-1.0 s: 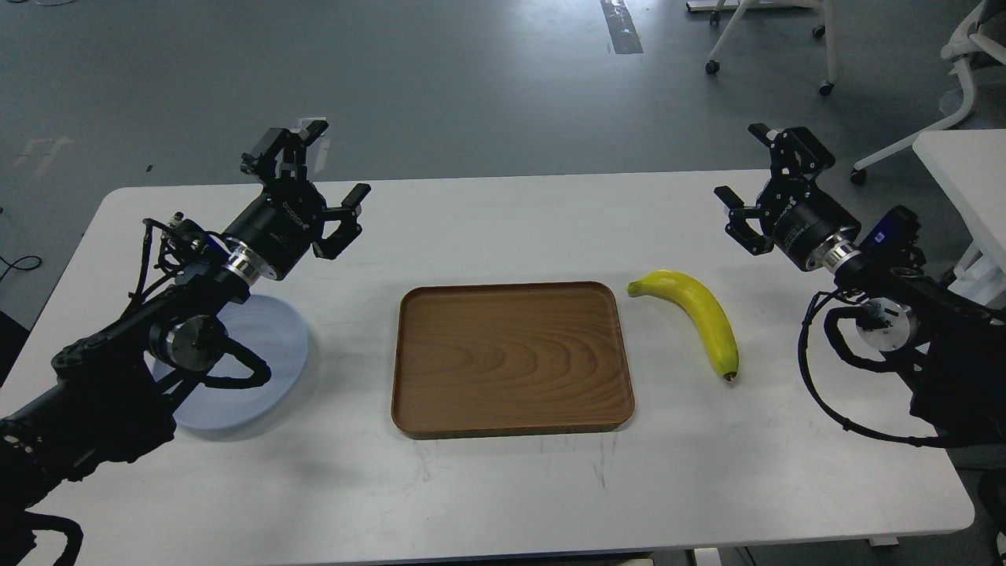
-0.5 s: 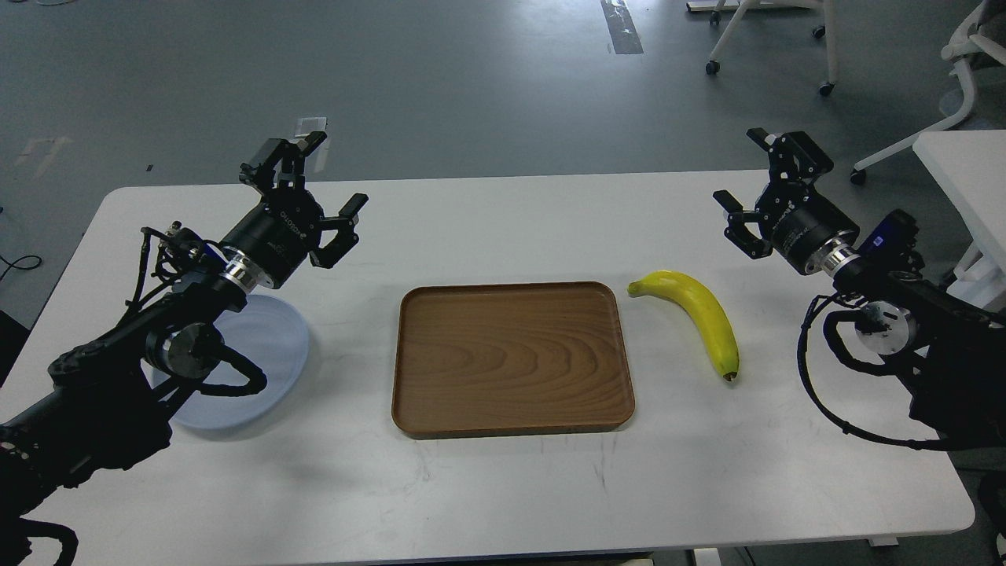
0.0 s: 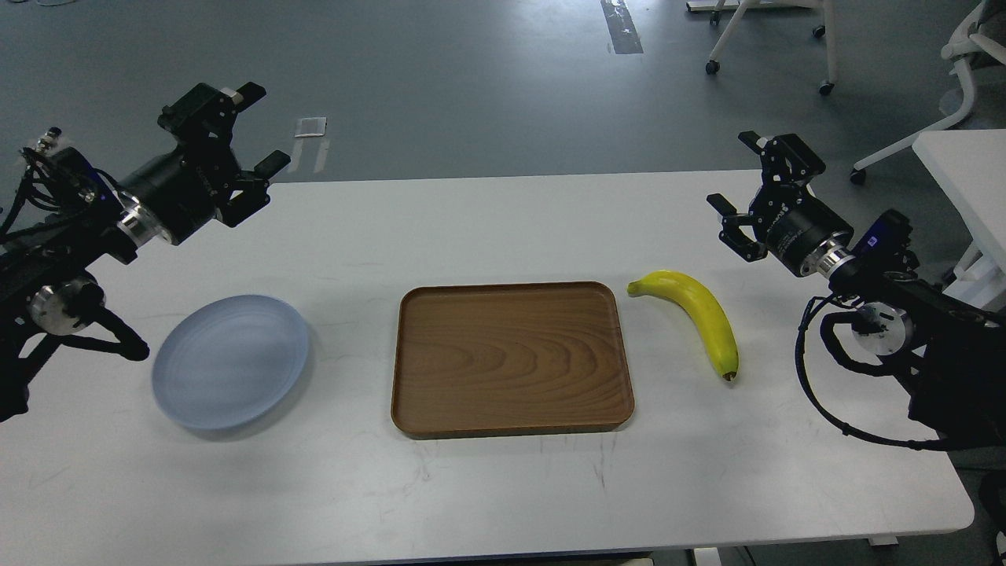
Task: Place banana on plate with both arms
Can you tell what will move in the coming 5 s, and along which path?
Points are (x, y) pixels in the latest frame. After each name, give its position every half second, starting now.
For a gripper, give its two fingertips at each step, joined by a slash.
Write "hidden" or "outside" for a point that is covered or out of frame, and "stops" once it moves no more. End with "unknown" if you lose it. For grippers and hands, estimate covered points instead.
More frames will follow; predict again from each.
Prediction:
light blue plate: (231, 362) (231, 362) (231, 362) (231, 362) (228, 365) (251, 328) (387, 328) (499, 336) (501, 345) stops
robot's left gripper: (254, 83)/(280, 146) (275, 257)/(231, 256) (199, 325)/(147, 319) (184, 354)/(144, 354) (170, 358)/(170, 358) (189, 307)/(189, 307) (359, 252)/(359, 252) (459, 288)/(459, 288) (474, 306)/(443, 295) (488, 241)/(444, 241) (385, 30)/(402, 100)
robot's right gripper: (749, 133)/(716, 190) (748, 134)/(715, 192) (736, 138)/(704, 195) (734, 140)/(703, 197) (734, 142)/(702, 199) (734, 141)/(702, 198) (736, 139)/(705, 196) (739, 138)/(707, 195) (738, 140)/(706, 197) (741, 129)/(708, 187) (689, 119)/(708, 166)

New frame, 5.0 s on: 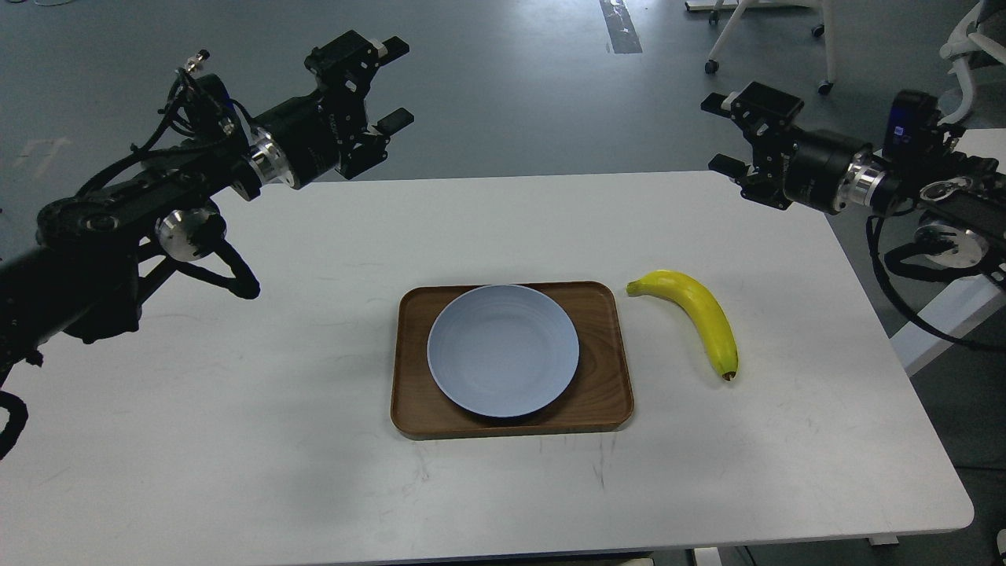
yellow banana: (698, 314) (698, 314) (698, 314) (698, 314) (675, 302) (643, 286) (610, 269) (545, 311) (532, 316) (527, 330) (522, 333)
robot's left gripper: (389, 32)/(404, 101) (324, 18)/(357, 89) (334, 21)/(366, 92) (335, 29)/(367, 99) (333, 31)/(365, 101) (331, 30)/(363, 100) (331, 29)/(364, 100) (327, 27)/(360, 97) (325, 26)/(359, 97) stops
robot's right gripper: (694, 113)/(709, 163) (683, 280)/(732, 274) (686, 295)/(735, 277) (683, 314)/(725, 297) (698, 312)/(710, 308) (738, 269)/(751, 265) (600, 269)/(612, 263) (528, 312)/(543, 304) (524, 315)/(540, 308) (518, 329)/(553, 315) (477, 293)/(524, 288)

